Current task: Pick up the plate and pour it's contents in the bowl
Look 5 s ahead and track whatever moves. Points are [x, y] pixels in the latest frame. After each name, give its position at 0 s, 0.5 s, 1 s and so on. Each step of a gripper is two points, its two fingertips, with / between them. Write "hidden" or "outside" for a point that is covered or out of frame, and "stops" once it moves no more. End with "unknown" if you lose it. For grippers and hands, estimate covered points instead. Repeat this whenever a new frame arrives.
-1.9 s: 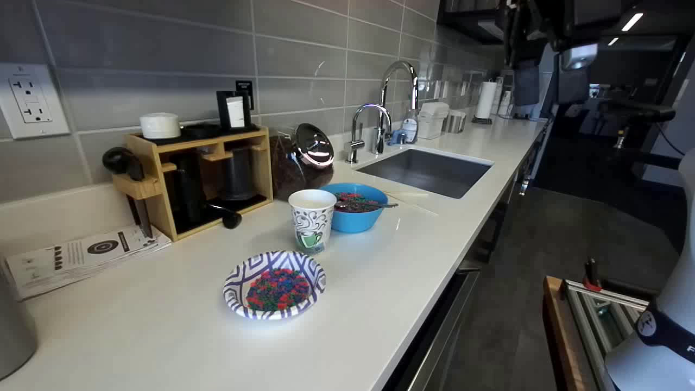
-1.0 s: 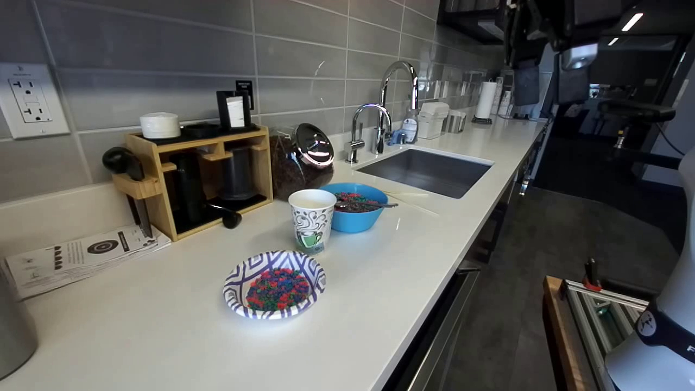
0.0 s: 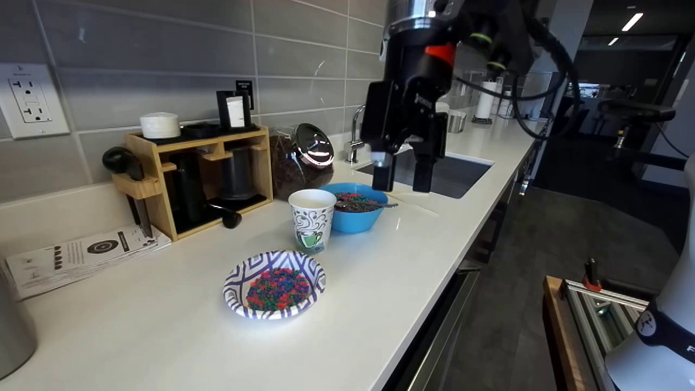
purple patterned paper plate: [275, 286] [275, 286] [275, 286] [275, 286] [275, 286] [275, 286] [275, 286] [275, 286] [273, 285] [266, 285] [260, 285]
pile of colorful beads: [278, 290] [278, 290] [278, 290] [278, 290] [278, 290] [278, 290] [278, 290] [278, 290] [276, 290] [269, 290] [263, 290]
gripper: [421, 191]/[387, 191] [401, 233]/[350, 238] [396, 232]/[345, 234] [365, 251]/[311, 247] [345, 273]/[291, 265] [336, 287]/[285, 278] [327, 292]/[293, 286] [327, 291]/[290, 284] [318, 289]/[285, 282] [311, 288]/[289, 283] [305, 287]/[291, 283]

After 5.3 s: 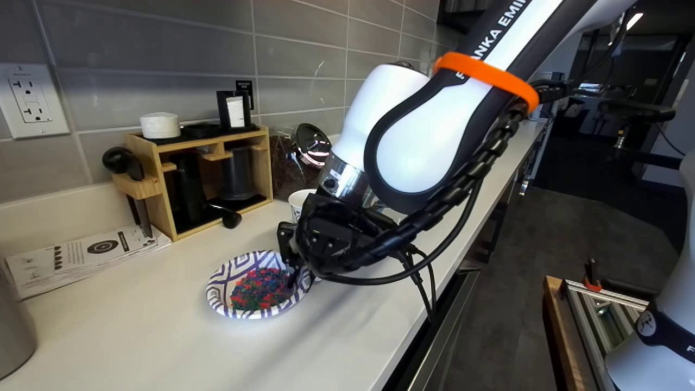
purple patterned paper plate: [258, 285] [254, 283] [247, 278] [247, 265] [261, 236] [289, 182] [331, 151] [356, 150] [381, 149] [380, 150] [371, 149]
pile of colorful beads: [262, 290] [258, 287] [252, 282] [253, 270] [266, 241] [292, 187] [333, 157] [358, 156] [383, 154] [381, 156] [371, 157]
gripper: [305, 288]/[290, 284] [299, 286]/[291, 284] [290, 280]/[288, 280] [285, 272]/[282, 271] [307, 237]/[304, 236] [334, 182]/[331, 181] [371, 153]/[368, 152] [397, 152]/[394, 151] [413, 149]/[411, 149] [409, 147]/[407, 147] [397, 145]/[395, 145]

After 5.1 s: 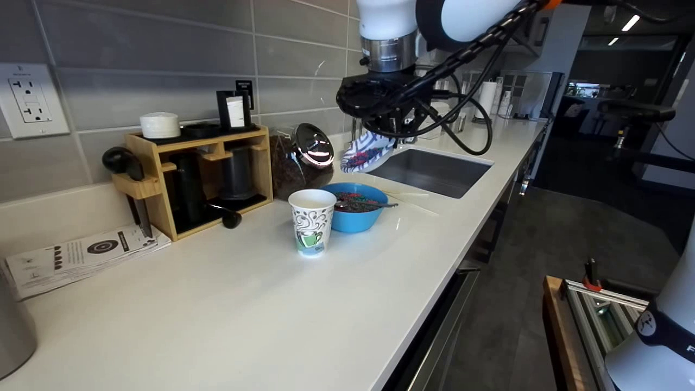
pile of colorful beads: [369, 157] [366, 160] [366, 161] [367, 162] [363, 174] [360, 182] [359, 186] [358, 190] [358, 192] [357, 194] [354, 200]
gripper: [396, 145]/[394, 144] [392, 139]/[390, 139] [395, 137]/[393, 137] [397, 133]/[395, 134] [394, 131]/[392, 132] [394, 131]/[392, 131] [394, 128]/[391, 129] [393, 126]/[391, 127] [393, 124]/[391, 125] [391, 121]/[389, 122] [387, 119]/[385, 120]

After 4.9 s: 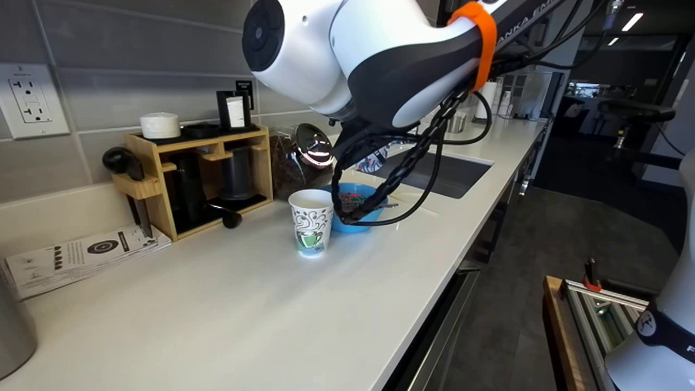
purple patterned paper plate: [371, 142] [371, 138] [371, 139] [370, 137] [370, 132] [369, 136] [358, 138] [339, 135] [320, 131] [304, 132] [291, 140]
gripper: [387, 119]/[385, 121] [384, 114]/[382, 115] [380, 112]/[378, 113] [386, 112]/[384, 113] [378, 100]/[376, 101] [374, 103]/[372, 105] [387, 116]/[385, 117] [393, 109]/[390, 110] [352, 114]/[349, 114] [341, 132]/[339, 131] [323, 144]/[321, 143]

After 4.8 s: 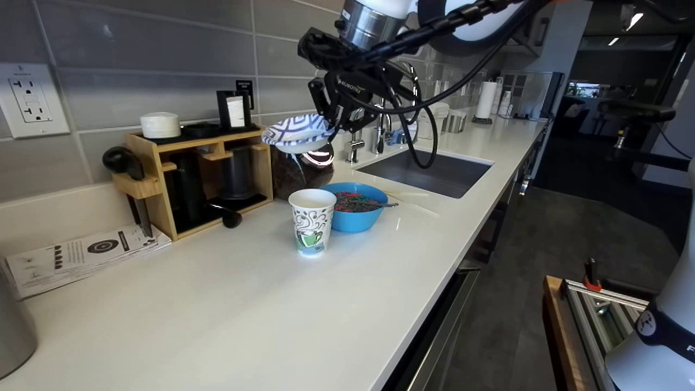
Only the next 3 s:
purple patterned paper plate: [300, 134] [277, 150] [260, 175] [276, 224] [280, 270] [277, 287] [275, 303]
gripper: [332, 139]/[330, 138] [314, 163]/[312, 161] [302, 183]/[299, 181] [334, 231]/[331, 230] [325, 265]/[322, 264] [309, 268]/[306, 268] [319, 256]/[287, 250]

